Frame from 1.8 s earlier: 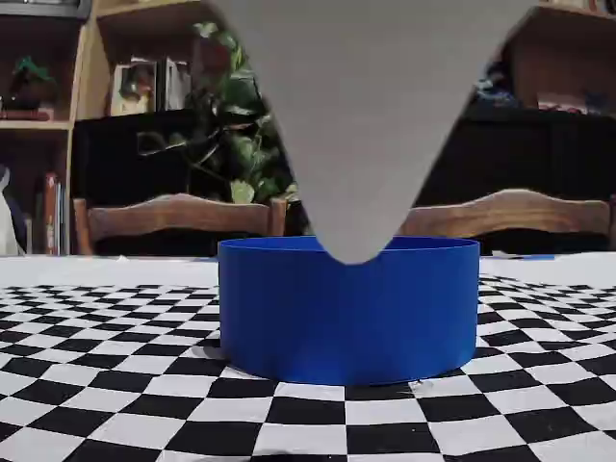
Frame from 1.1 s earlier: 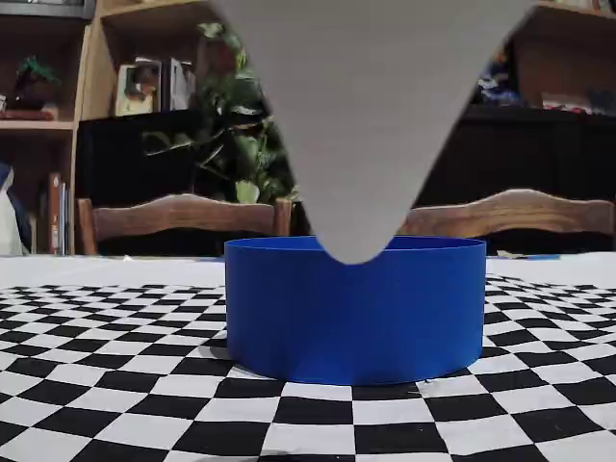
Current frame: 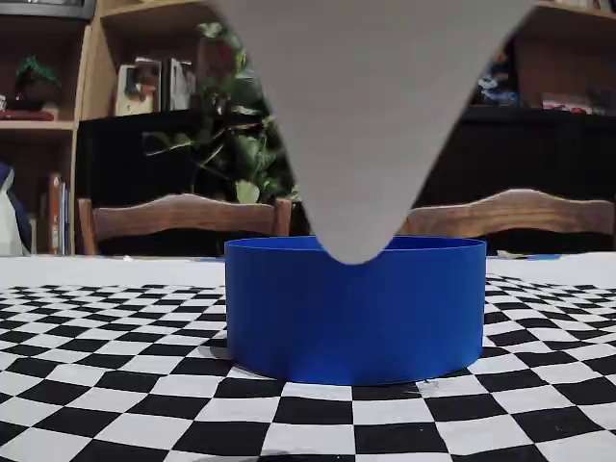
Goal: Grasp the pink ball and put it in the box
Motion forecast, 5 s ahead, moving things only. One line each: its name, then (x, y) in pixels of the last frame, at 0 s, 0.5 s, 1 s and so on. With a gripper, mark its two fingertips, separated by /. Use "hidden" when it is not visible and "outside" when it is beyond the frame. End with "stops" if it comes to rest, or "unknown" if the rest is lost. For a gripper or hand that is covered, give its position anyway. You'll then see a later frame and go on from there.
white robot gripper: (346, 248)/(353, 262) (346, 248)/(353, 262) (346, 232)/(352, 245) (345, 216)/(351, 228) (344, 199)/(350, 211) outside outside outside outside outside outside

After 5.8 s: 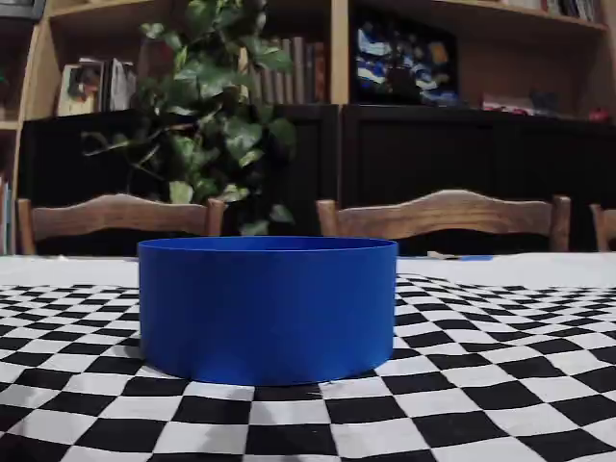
pink faceted ball: hidden (612, 283) (550, 284) (488, 286) (430, 287) (390, 288) (350, 288) (332, 289) stops

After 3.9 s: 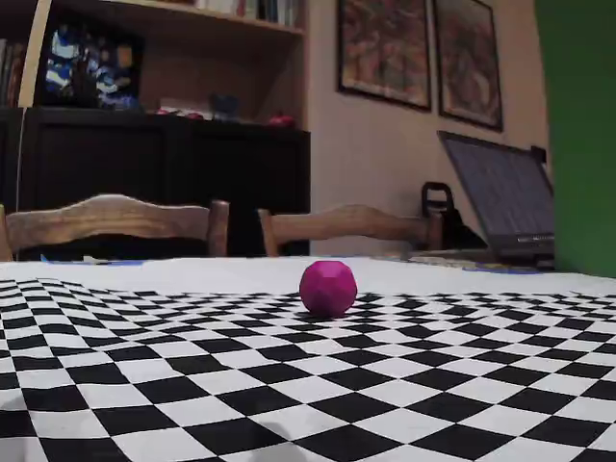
pink faceted ball: (328, 289) (329, 288) (330, 288) (330, 288) (330, 288) (330, 288) (330, 288) (327, 288) (320, 287) (313, 287) (308, 286)
white robot gripper: outside outside (172, 26)/(371, 30) (179, 54)/(369, 59) (190, 97)/(367, 102) (203, 136)/(364, 141) (212, 175)/(362, 181) (219, 201)/(360, 206) (223, 207)/(359, 212) (226, 214)/(358, 218) (229, 220)/(357, 224)

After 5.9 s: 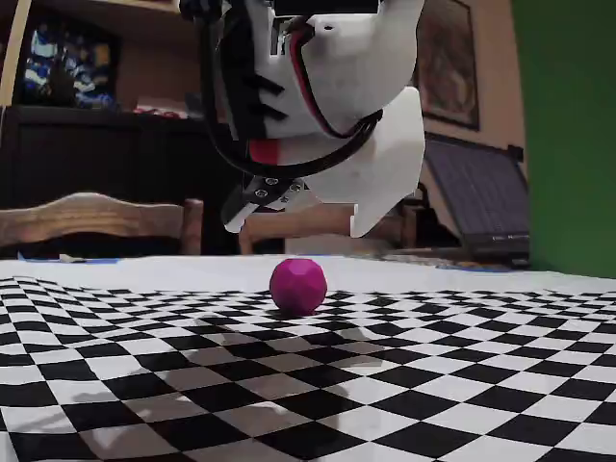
white robot gripper: (234, 230)/(355, 235) (236, 242)/(355, 247) (238, 253)/(355, 257) (240, 259)/(354, 264) (242, 265)/(353, 269) (243, 269)/(353, 273) (244, 272)/(353, 276) (245, 273)/(353, 277) (244, 279)/(353, 284) (244, 285)/(353, 289) (254, 287)/(353, 290)

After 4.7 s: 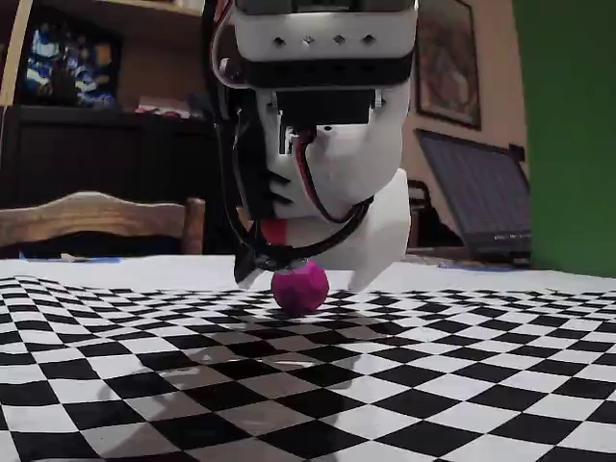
pink faceted ball: (300, 286) (308, 285) (317, 284) (321, 277) (321, 260) (321, 227) (321, 183) (320, 134) (319, 91) (319, 74) (319, 58)
white robot gripper: (244, 287)/(353, 291) (261, 287)/(354, 289) (278, 287)/(354, 288) (288, 280)/(354, 280) (288, 264)/(354, 264) (287, 233)/(354, 233) (284, 190)/(354, 190) (282, 142)/(355, 142) (280, 100)/(355, 100) (279, 83)/(356, 83) (278, 67)/(357, 67)

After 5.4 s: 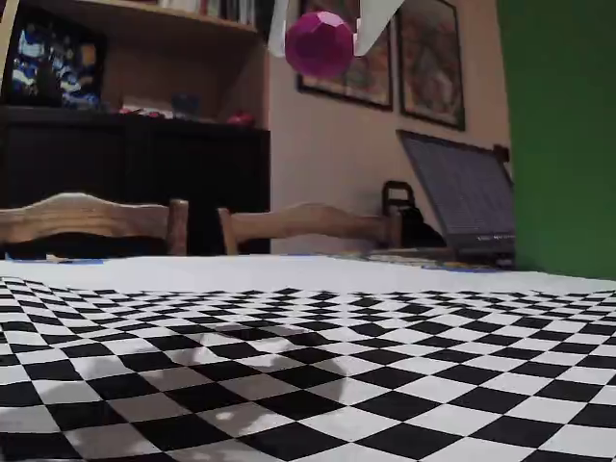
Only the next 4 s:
pink faceted ball: (320, 44) (318, 44) (318, 48) (318, 58) (318, 69) (317, 77) (317, 84) (318, 84) (321, 78)
white robot gripper: (277, 54)/(358, 54) (276, 54)/(357, 53) (275, 58)/(357, 58) (274, 69)/(359, 70) (273, 81)/(361, 81) (271, 89)/(362, 89) (269, 97)/(362, 96) (269, 97)/(364, 96) (271, 90)/(367, 90)

